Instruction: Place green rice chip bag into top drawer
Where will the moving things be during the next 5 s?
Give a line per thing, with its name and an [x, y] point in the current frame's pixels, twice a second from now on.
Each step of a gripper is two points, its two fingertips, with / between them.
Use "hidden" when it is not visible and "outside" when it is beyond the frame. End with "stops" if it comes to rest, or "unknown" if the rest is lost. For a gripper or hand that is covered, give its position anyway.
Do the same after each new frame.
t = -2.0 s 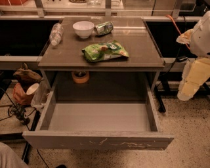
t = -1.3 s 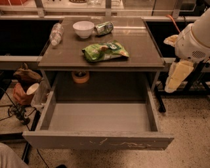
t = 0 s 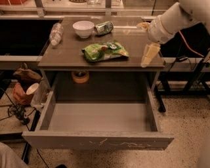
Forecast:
green rice chip bag: [105, 52] [105, 52] [105, 52] [105, 52] [105, 52] [105, 52] [104, 50] [103, 49] [104, 47] [108, 38] [121, 32]
robot gripper with yellow fingers: [137, 26]/[143, 66] [125, 24]/[132, 61] [118, 22]/[125, 58] [112, 23]/[120, 58] [107, 26]/[115, 59] [103, 29]/[111, 58] [102, 35]/[107, 52] [102, 38]/[105, 46] [104, 36]/[106, 43] [107, 26]/[109, 34] [122, 19]/[124, 28]

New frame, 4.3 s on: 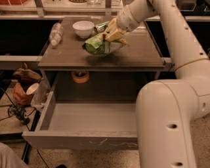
green rice chip bag: [105, 43] [116, 32] [121, 35] [118, 43] [114, 60] [113, 64] [111, 73] [106, 90] [101, 101] [104, 104] [106, 107]
robot gripper with yellow fingers: [105, 32]/[106, 39] [116, 20]/[118, 28] [121, 22]/[123, 31] [119, 31]/[120, 39] [116, 48]/[117, 55] [115, 52]/[116, 59] [112, 62]/[114, 69] [106, 79]/[108, 86] [102, 90]/[103, 96] [104, 93]/[105, 100] [106, 97]/[107, 104]

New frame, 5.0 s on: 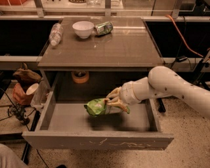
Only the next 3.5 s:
green rice chip bag: [106, 107] [108, 109] stops
robot gripper with yellow fingers: [106, 97]/[107, 104] [108, 100]/[109, 106] [109, 101]/[109, 107] [109, 99]/[109, 109] [108, 96]/[109, 115] [112, 88]/[112, 121] [118, 80]/[118, 121] [130, 70]/[127, 118]

